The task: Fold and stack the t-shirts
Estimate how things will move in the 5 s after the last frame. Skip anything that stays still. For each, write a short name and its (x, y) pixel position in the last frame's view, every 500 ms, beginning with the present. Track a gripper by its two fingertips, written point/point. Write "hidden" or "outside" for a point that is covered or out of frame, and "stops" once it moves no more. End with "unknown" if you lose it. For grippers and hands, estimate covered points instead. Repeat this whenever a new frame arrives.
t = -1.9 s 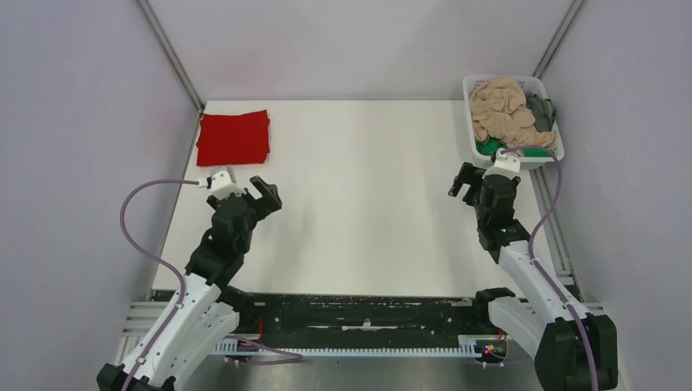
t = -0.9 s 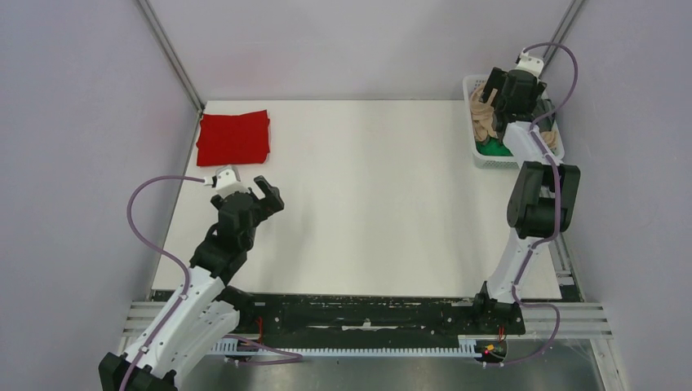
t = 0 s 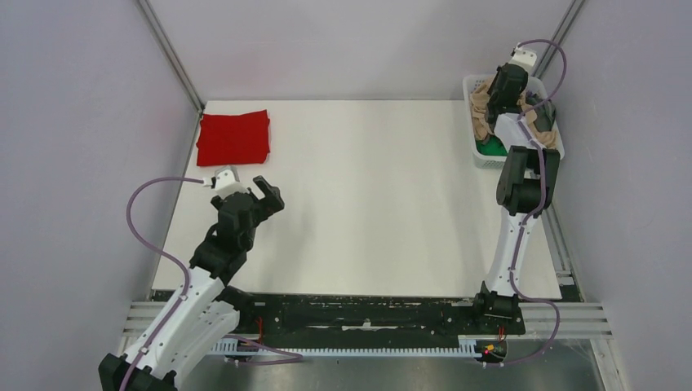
tan t-shirt: (507, 112) (505, 82) (422, 93) (388, 165) (367, 211) (367, 211) (367, 210) (368, 209) (371, 208) (372, 204) (373, 179)
robot's left gripper: (248, 201)/(276, 188) (258, 198)/(285, 187) (260, 200)/(287, 190) (252, 207)/(279, 194) (263, 221)/(289, 209) (280, 244)/(305, 234) (305, 240)/(322, 237) (317, 232)/(317, 232) (298, 213)/(298, 213) (294, 211)/(294, 211) (268, 170)/(268, 170)
robot's right gripper: (505, 80)/(506, 80) outside (418, 13)/(420, 12) (383, 103)/(384, 102) (434, 162)/(462, 165) (418, 208)/(446, 207) (423, 222)/(453, 222) (431, 220)/(460, 227) (441, 216)/(473, 222) (442, 210)/(466, 218) (469, 170)/(469, 170)

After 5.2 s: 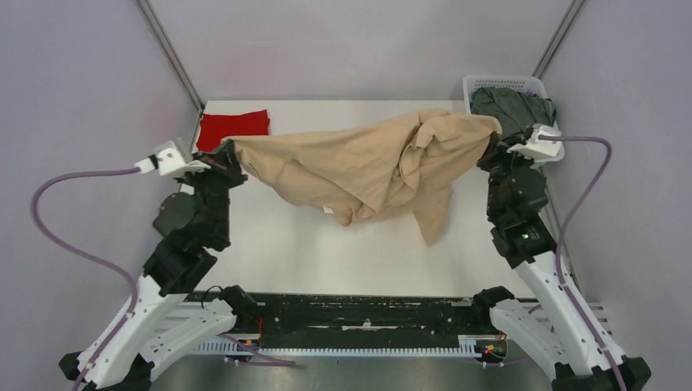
tan t-shirt: (374, 166) (360, 168) (362, 199) (371, 215) (371, 215) (371, 215) (371, 215) (372, 213) (371, 208) (357, 190) (342, 182)
robot's left gripper: (230, 140)/(230, 140) (126, 137)/(126, 137) (210, 132)/(210, 132) (264, 175)/(264, 175) (270, 189)/(270, 189) (272, 190)/(272, 190) (272, 191)/(272, 191) (271, 190)/(271, 190) (264, 181)/(264, 181) (255, 127)/(255, 127) (167, 97)/(167, 97)
robot's right gripper: (496, 131)/(496, 131) (554, 112)/(554, 112) (484, 130)/(485, 131) (435, 158)/(467, 158) (372, 229)/(396, 211) (357, 294)/(366, 274) (360, 287)/(366, 277) (357, 279)/(358, 277) (389, 208)/(389, 208) (440, 126)/(441, 126) (522, 86)/(523, 85)

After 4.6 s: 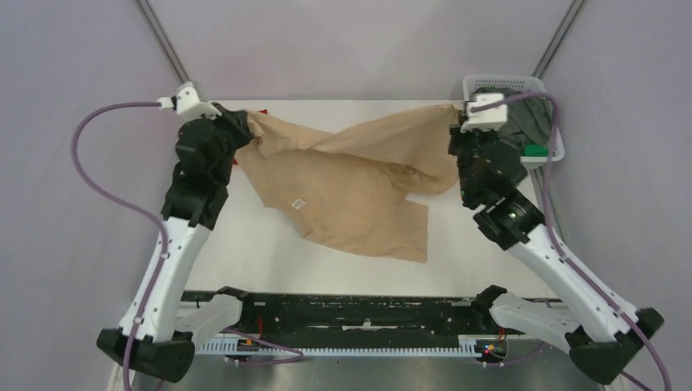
tan t-shirt: (350, 178) (339, 184) (323, 236) (336, 230) (341, 235) (345, 239) (345, 239) (345, 235) (346, 231) stops
robot's left gripper: (242, 111)/(242, 111) (126, 107)/(126, 107) (101, 117)/(101, 117) (268, 95)/(268, 95) (285, 136)/(311, 131) (291, 161)/(316, 152) (304, 159)/(326, 150) (328, 134)/(344, 121) (327, 107)/(345, 92) (298, 166)/(324, 157) (295, 180)/(320, 172)
robot's right gripper: (461, 109)/(462, 109) (545, 88)/(546, 88) (546, 111)/(547, 110) (456, 123)/(456, 123) (429, 141)/(460, 139) (405, 181)/(433, 178) (403, 187)/(431, 183) (407, 189)/(434, 186) (411, 190)/(439, 187) (417, 188)/(446, 187) (416, 196)/(445, 196)

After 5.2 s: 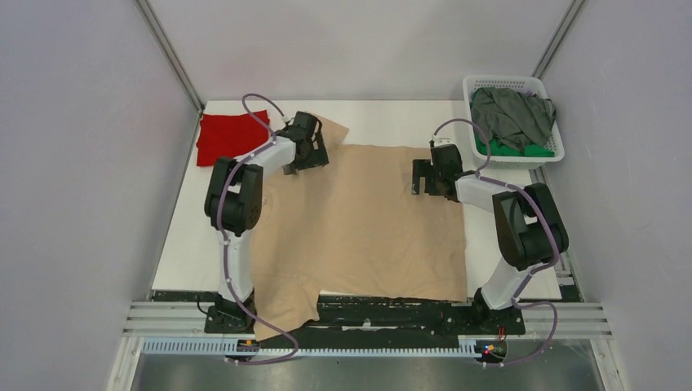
tan t-shirt: (349, 224) (352, 203) (356, 191) stops
robot's left gripper: (296, 172)/(322, 165) (300, 151)/(325, 144) (313, 143)/(336, 135) (316, 135)/(338, 127) (306, 146)/(332, 141) (280, 252)/(311, 249) (279, 282)/(299, 278) (284, 283)/(297, 280) (294, 280)/(294, 280) (299, 285)/(299, 285) (298, 287)/(298, 287)
robot's right gripper: (416, 188)/(444, 188) (416, 158)/(443, 160) (424, 149)/(451, 151) (426, 148)/(453, 149) (428, 147)/(458, 147) (438, 174)/(466, 180) (445, 174)/(473, 181) (451, 176)/(480, 184) (468, 185)/(496, 199) (468, 229)/(490, 241) (473, 239)/(481, 243)

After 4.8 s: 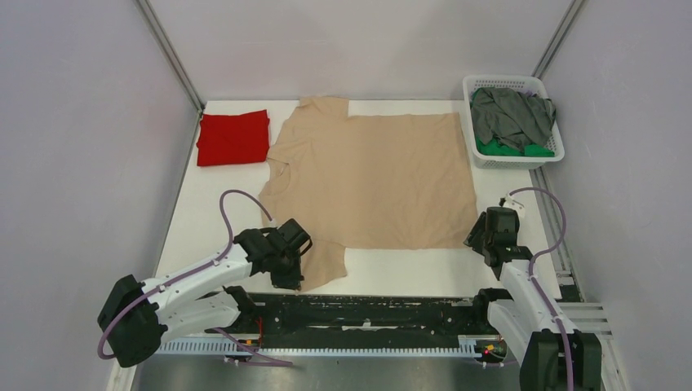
tan t-shirt: (358, 188) (358, 192) (360, 187) (365, 177) (362, 168) (362, 163) (362, 162) (362, 162) (360, 171) (354, 200) (349, 216)
robot's left gripper: (299, 287)/(299, 287) (298, 293)/(298, 293) (314, 268)/(314, 268) (319, 208)/(319, 208) (308, 172)/(308, 172) (308, 151)/(308, 151) (298, 137)/(323, 128) (304, 173)/(327, 162) (304, 189)/(326, 179) (294, 232)/(316, 220) (285, 245)/(308, 232)
robot's right gripper: (470, 237)/(483, 245) (479, 244)/(479, 244) (469, 237)/(470, 237) (472, 204)/(472, 204) (477, 181)/(478, 181) (476, 176)/(477, 176) (467, 160)/(495, 172) (428, 179)/(457, 182) (417, 198)/(445, 200) (417, 234)/(446, 234) (413, 259)/(441, 258)

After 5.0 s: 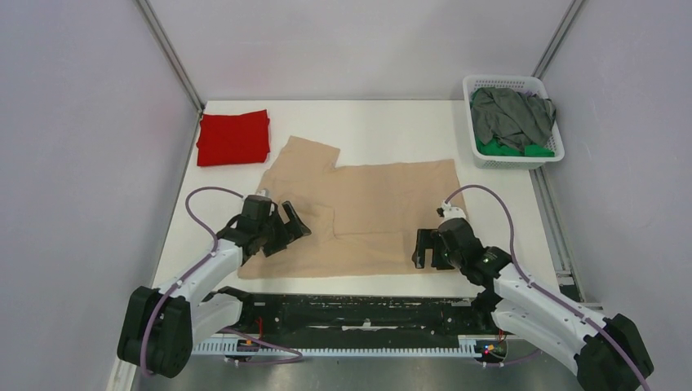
robot's left gripper: (285, 245)/(308, 232) (279, 249)/(303, 235) (280, 182)/(307, 170) (295, 128)/(322, 125) (300, 140)/(322, 141) (303, 146)/(320, 146) (308, 147)/(310, 147) (305, 149)/(305, 149) (307, 152)/(307, 152) (307, 154)/(307, 154) (305, 162)/(305, 162)
robot's right gripper: (413, 260)/(441, 258) (413, 274)/(443, 270) (411, 202)/(443, 201) (426, 189)/(457, 192) (427, 191)/(457, 195) (428, 191)/(458, 195) (429, 190)/(459, 194) (436, 161)/(463, 165) (439, 161)/(461, 164) (450, 171)/(459, 173) (453, 172)/(454, 172)

